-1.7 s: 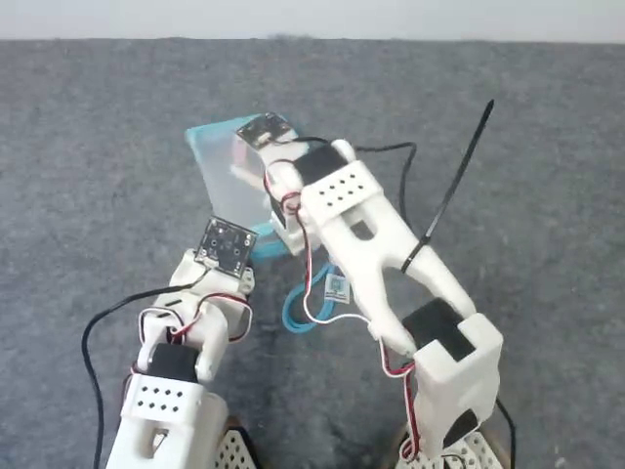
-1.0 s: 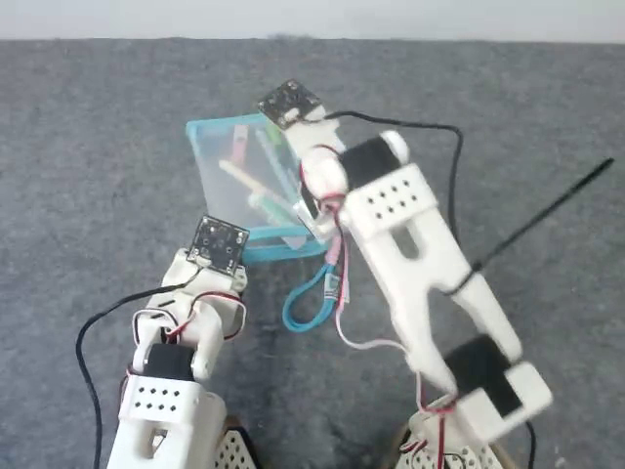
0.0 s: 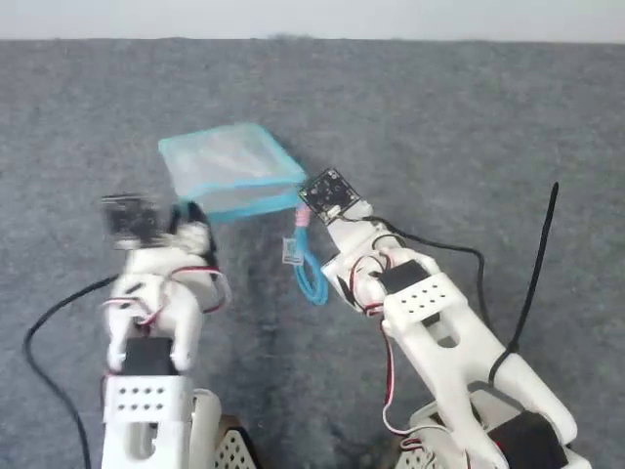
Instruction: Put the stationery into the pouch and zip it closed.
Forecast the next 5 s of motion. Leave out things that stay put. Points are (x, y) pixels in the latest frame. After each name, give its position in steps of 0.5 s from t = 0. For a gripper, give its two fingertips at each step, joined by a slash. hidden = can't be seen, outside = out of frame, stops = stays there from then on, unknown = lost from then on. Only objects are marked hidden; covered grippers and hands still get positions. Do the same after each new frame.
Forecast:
translucent pouch with blue zipper: (232, 172) (232, 171) (232, 171) (223, 168) (240, 170) (277, 181) (305, 194) (332, 207) (330, 209) (311, 208) (284, 194)
green and white glue stick: (217, 162) (210, 161) (203, 159) (183, 154) (204, 150) (260, 148) (295, 160) (330, 173) (329, 173) (308, 166) (270, 154)
cream pen: (238, 169) (234, 167) (229, 164) (216, 159) (235, 158) (282, 167) (315, 184) (348, 201) (344, 202) (325, 192) (295, 178)
pink eraser: (223, 145) (222, 144) (222, 144) (205, 143) (228, 139) (286, 149) (325, 164) (363, 179) (360, 179) (341, 172) (305, 155)
light blue pen: (257, 158) (255, 156) (253, 154) (240, 153) (257, 153) (306, 166) (336, 189) (367, 212) (365, 212) (347, 202) (316, 184)
green and black marker: (269, 155) hidden hidden (252, 151) (270, 152) (317, 167) (348, 191) (378, 214) (376, 214) (357, 204) (328, 186)
left gripper: (183, 202)/(192, 202) (187, 202)/(196, 203) (190, 201)/(199, 203) (190, 201)/(199, 203) (192, 204)/(201, 206) (198, 206)/(207, 206) (225, 215)/(234, 217) (252, 224)/(261, 228) (246, 223)/(255, 227) (220, 220)/(228, 222) (207, 210)/(215, 216)
right gripper: (331, 234)/(350, 220) (308, 217)/(327, 204) (284, 200)/(305, 188) (309, 194)/(324, 186) (345, 206)/(357, 200) (347, 233)/(358, 226) (333, 264)/(343, 256) (318, 295)/(328, 286) (345, 298)/(356, 287) (365, 286)/(386, 268) (330, 280)/(359, 254)

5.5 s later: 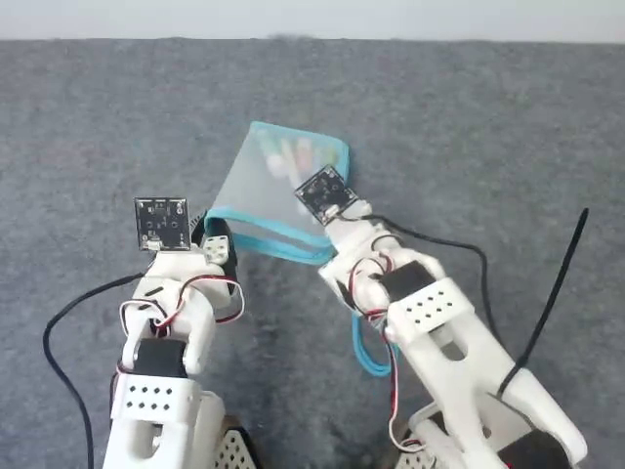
translucent pouch with blue zipper: (284, 194) (280, 186) (311, 195) (301, 195) (296, 196) (293, 195) (289, 192) (296, 190) (315, 197) stops
green and white glue stick: (270, 154) (269, 151) (290, 157) (283, 155) (280, 154) (277, 153) (272, 151) (271, 150) hidden (300, 158) (300, 158)
cream pen: (295, 178) (294, 173) (312, 182) (307, 181) (304, 181) (299, 179) (294, 176) (297, 174) (324, 184) stops
pink eraser: (305, 155) (302, 151) (323, 154) (318, 155) (315, 155) (310, 154) (305, 152) (306, 150) (335, 161) stops
light blue pen: (316, 184) hidden (338, 187) (331, 187) (326, 188) (322, 186) (319, 182) (321, 180) (345, 193) stops
green and black marker: (328, 186) hidden (351, 187) (342, 187) (337, 189) (333, 187) (330, 183) (334, 181) (357, 194) stops
left gripper: (207, 210)/(215, 216) (208, 208)/(216, 213) (246, 222)/(255, 227) (230, 218)/(238, 225) (224, 217)/(231, 224) (221, 216)/(229, 224) (219, 215)/(227, 222) (231, 217)/(239, 222) (242, 219)/(249, 225) stops
right gripper: (332, 248)/(352, 230) (332, 232)/(341, 225) (299, 248)/(308, 240) (315, 257)/(324, 249) (314, 269)/(330, 254) (315, 267)/(331, 252) (323, 256)/(333, 247) (317, 246)/(327, 238) (306, 251)/(321, 239) (324, 274)/(356, 248) (333, 279)/(380, 237)

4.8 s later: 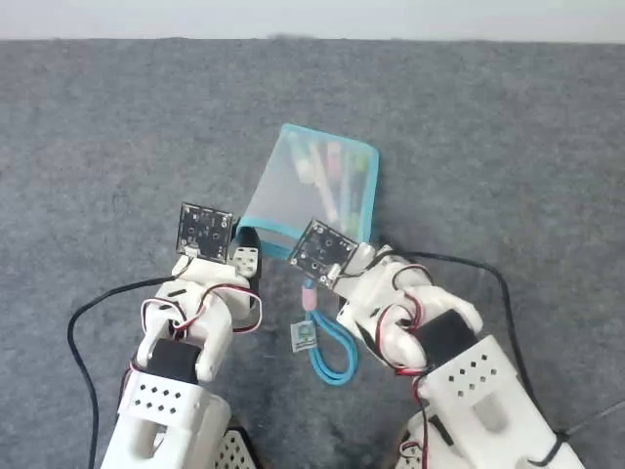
translucent pouch with blue zipper: (314, 197) (314, 197) (314, 197) (314, 196) (310, 192) (306, 187) (303, 183) stops
green and white glue stick: (300, 158) (300, 158) (300, 158) (299, 158) (295, 155) (291, 152) (288, 149) (290, 148) (293, 147) stops
cream pen: (323, 184) (323, 184) (322, 184) (320, 184) (316, 179) (313, 175) (311, 171) hidden hidden hidden hidden
pink eraser: (334, 161) (334, 161) (333, 162) (332, 162) (328, 159) (323, 156) (319, 154) hidden hidden hidden hidden
light blue pen: (345, 193) (345, 193) (343, 194) (341, 194) (338, 189) (335, 185) (332, 182) hidden hidden hidden hidden
green and black marker: (356, 194) (356, 194) (354, 195) (352, 195) (349, 190) (345, 186) (343, 183) hidden hidden hidden hidden
left gripper: (239, 220)/(247, 227) (239, 220)/(247, 227) (238, 219)/(246, 227) (238, 219)/(250, 228) (242, 219)/(273, 233) (247, 219)/(296, 238) (252, 220)/(315, 243) (263, 225)/(319, 248) (274, 230)/(323, 253) (283, 233)/(323, 255) (285, 234)/(307, 248)
right gripper: (338, 284)/(386, 245) (327, 272)/(370, 225) (327, 264)/(361, 229) (329, 256)/(353, 235) (335, 252)/(353, 236) (340, 248)/(353, 237) (344, 243)/(352, 237) (339, 240)/(347, 233) (334, 236)/(342, 229) (330, 233)/(338, 226) (334, 237)/(342, 231)

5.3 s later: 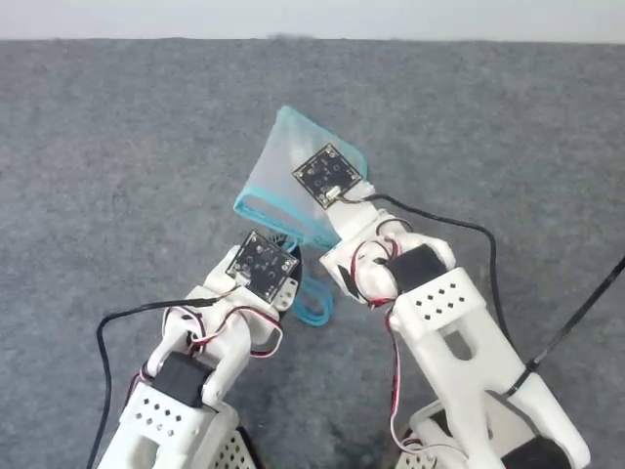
translucent pouch with blue zipper: (302, 182) (300, 181) (284, 180) (284, 180) (283, 179) (279, 176) (278, 171) (291, 175) (320, 184) (350, 192) (349, 201)
green and white glue stick: (296, 147) (296, 148) (290, 143) (290, 143) (290, 143) (289, 142) (288, 138) (295, 140) (318, 150) (342, 159) (341, 162)
cream pen: (310, 172) (310, 172) (304, 170) (304, 170) (303, 170) (299, 169) (299, 166) (308, 169) (333, 177) (358, 186) (357, 190)
pink eraser: hidden hidden (323, 151) (323, 151) (323, 151) (320, 151) (320, 149) (328, 152) (351, 158) (374, 164) (375, 166)
light blue pen: hidden hidden (323, 183) (323, 183) (323, 182) (320, 180) (318, 176) (328, 180) (355, 188) (383, 197) (382, 201)
green and black marker: hidden hidden (334, 186) (334, 186) (333, 185) (331, 183) (330, 179) (340, 182) (366, 191) (393, 199) (392, 204)
left gripper: (286, 235)/(297, 243) (275, 228)/(286, 236) (251, 220)/(262, 226) (251, 220)/(262, 226) (249, 220)/(260, 226) (245, 219)/(256, 225) (247, 218)/(258, 225) (250, 220)/(261, 227) (252, 221)/(262, 227) (253, 222)/(264, 228) (246, 222)/(272, 230)
right gripper: (336, 240)/(344, 234) (339, 235)/(348, 229) (369, 237)/(394, 221) (327, 262)/(367, 231) (296, 271)/(340, 233) (286, 249)/(325, 211) (285, 230)/(305, 212) (313, 228)/(321, 221) (347, 241)/(355, 234) (381, 253)/(390, 246) (393, 256)/(407, 248)

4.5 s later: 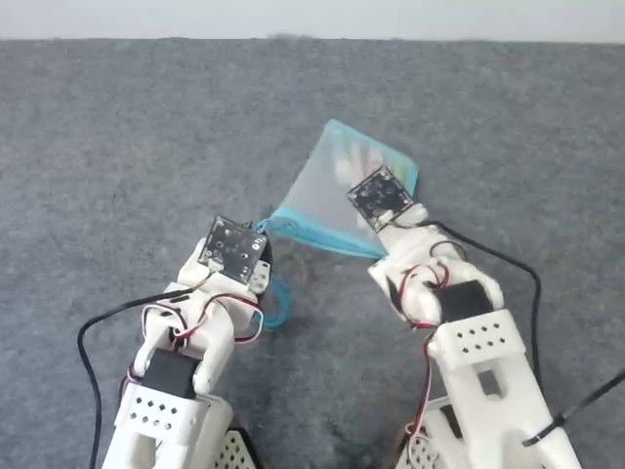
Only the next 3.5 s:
translucent pouch with blue zipper: (350, 192) (349, 201) (348, 209) (348, 216) stops
left gripper: (253, 222)/(264, 228) (246, 222)/(272, 230) (238, 222)/(280, 233) (224, 219)/(277, 229) (206, 206)/(258, 213) (204, 197)/(258, 203) (148, 272)/(203, 274) (140, 292)/(196, 293)
right gripper: (381, 253)/(390, 246) (393, 256)/(407, 248) (405, 258)/(425, 249) (417, 260)/(443, 250) (425, 273)/(454, 264) (430, 295)/(461, 284) (429, 326)/(459, 313) (429, 326)/(459, 313)

